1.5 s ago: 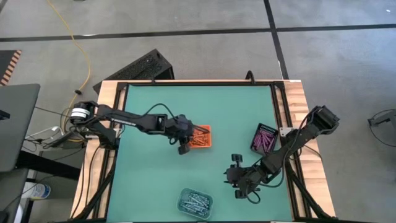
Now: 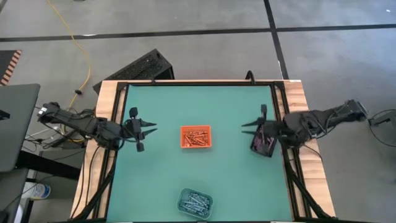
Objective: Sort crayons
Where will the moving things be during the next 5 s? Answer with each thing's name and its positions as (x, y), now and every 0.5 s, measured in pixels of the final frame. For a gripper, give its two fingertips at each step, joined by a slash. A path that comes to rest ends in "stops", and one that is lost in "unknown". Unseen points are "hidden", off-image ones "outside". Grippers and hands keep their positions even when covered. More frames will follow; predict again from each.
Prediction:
robot's left gripper: (157, 126)/(158, 129) (153, 117)/(154, 120) (152, 117)/(153, 119) (153, 119)/(154, 121) stops
robot's right gripper: (242, 134)/(241, 129) (240, 118)/(240, 113) (246, 116)/(246, 112) (249, 116)/(249, 113) stops

